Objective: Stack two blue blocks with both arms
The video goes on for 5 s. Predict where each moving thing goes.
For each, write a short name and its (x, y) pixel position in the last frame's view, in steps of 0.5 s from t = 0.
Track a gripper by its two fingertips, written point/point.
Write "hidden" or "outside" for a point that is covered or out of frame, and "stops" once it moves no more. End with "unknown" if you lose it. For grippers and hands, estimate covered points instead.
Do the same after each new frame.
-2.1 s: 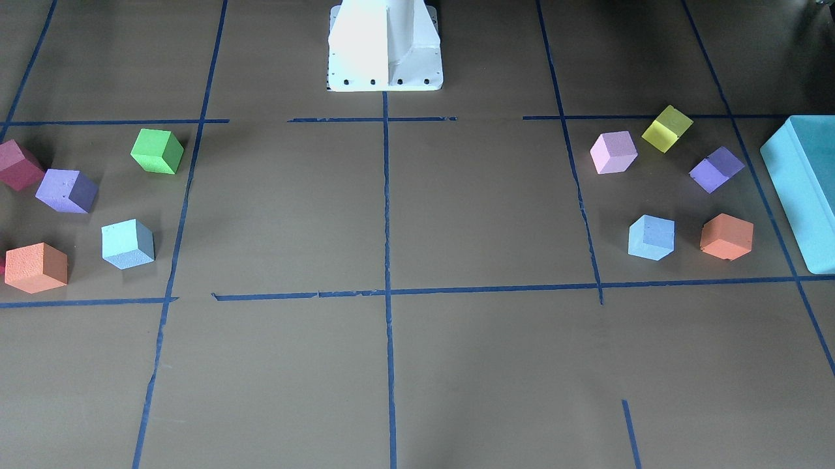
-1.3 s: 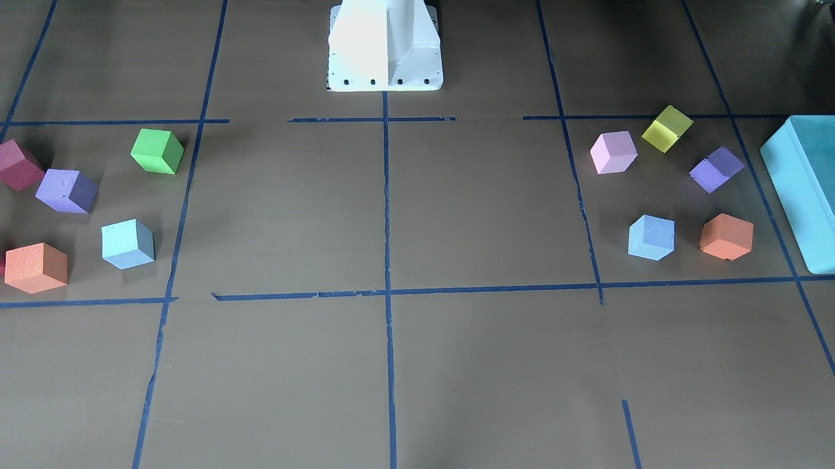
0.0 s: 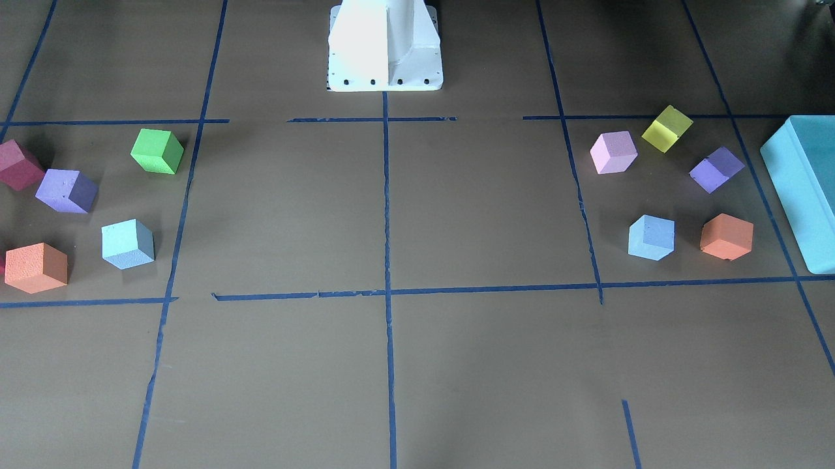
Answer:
light blue block: (128, 244) (128, 244) (128, 244) (128, 244) (132, 243) (184, 242) (236, 240) (288, 238) (354, 245) (385, 246) (390, 245)
robot's right gripper: outside outside (89, 219)/(37, 229) (131, 236)/(80, 249) (144, 238)/(96, 251) (150, 248)/(108, 261) (181, 249)/(152, 259) (311, 244)/(282, 250) (385, 256)/(356, 257) (405, 255)/(376, 255) (406, 255)/(378, 255)

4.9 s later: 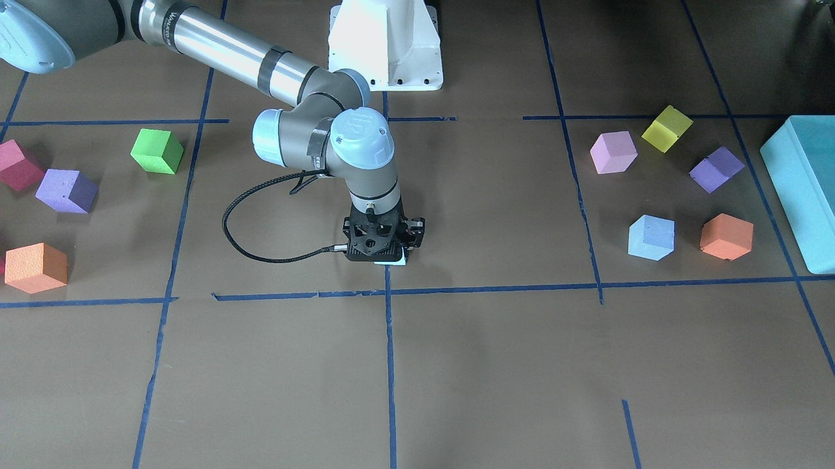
light blue block: (651, 237) (651, 237) (651, 237) (651, 237) (651, 237) (651, 237) (651, 237) (649, 237) (640, 239) (631, 240) (607, 240)
robot's left gripper: outside outside outside outside/(826, 160) (759, 213)/(712, 197) (691, 235)/(646, 219) (681, 244)/(635, 231) (678, 246)/(632, 234) (671, 244)/(627, 233) (661, 242)/(624, 233) (622, 246)/(596, 240)
robot's right gripper: (406, 255)/(378, 255) (410, 253)/(375, 253) (424, 245)/(378, 247) (407, 220)/(357, 225) (316, 212)/(264, 217) (261, 213)/(209, 219) (260, 213)/(207, 220) (262, 213)/(211, 219) (264, 212)/(213, 218) (266, 213)/(215, 219) (255, 213)/(204, 219)

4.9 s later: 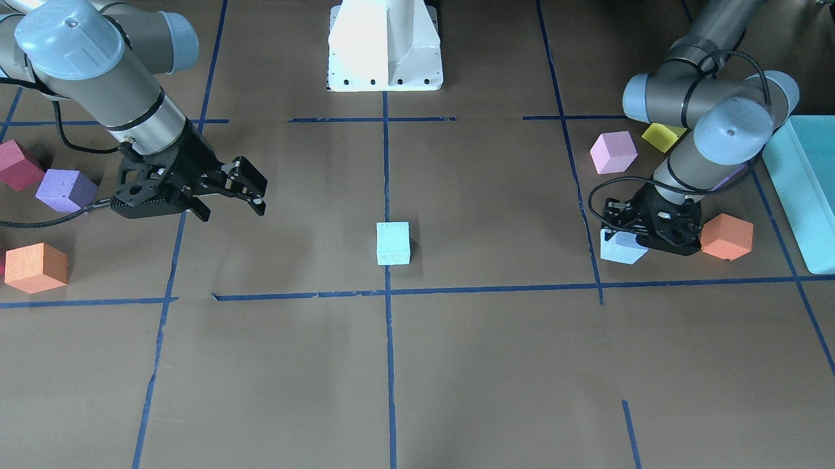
light blue block: (624, 241) (539, 235) (454, 228) hidden hidden hidden hidden hidden hidden hidden hidden
robot's left gripper: (633, 245)/(607, 239) (554, 239)/(527, 235) (464, 222)/(436, 218) (420, 237)/(392, 235) (407, 235)/(379, 235) stops
robot's right gripper: (262, 213)/(211, 219) (215, 219)/(162, 225) (198, 222)/(145, 229) stops

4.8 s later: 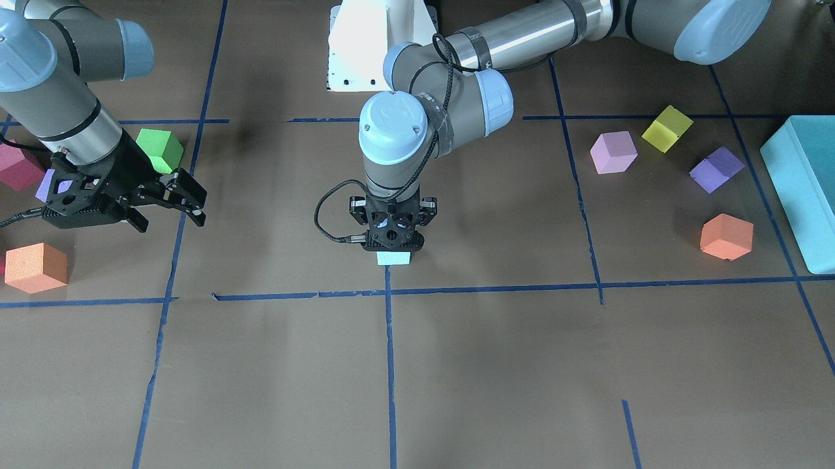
robot's left gripper: (406, 231)/(379, 230) (415, 231)/(367, 230) (445, 206)/(393, 203) (525, 176)/(468, 170) (664, 183)/(607, 172) (833, 193)/(770, 180) outside outside stops
robot's right gripper: (202, 224)/(149, 229) (202, 224)/(149, 229) (202, 223)/(149, 229) (195, 222)/(142, 228) (106, 229)/(47, 237) outside outside outside outside outside outside

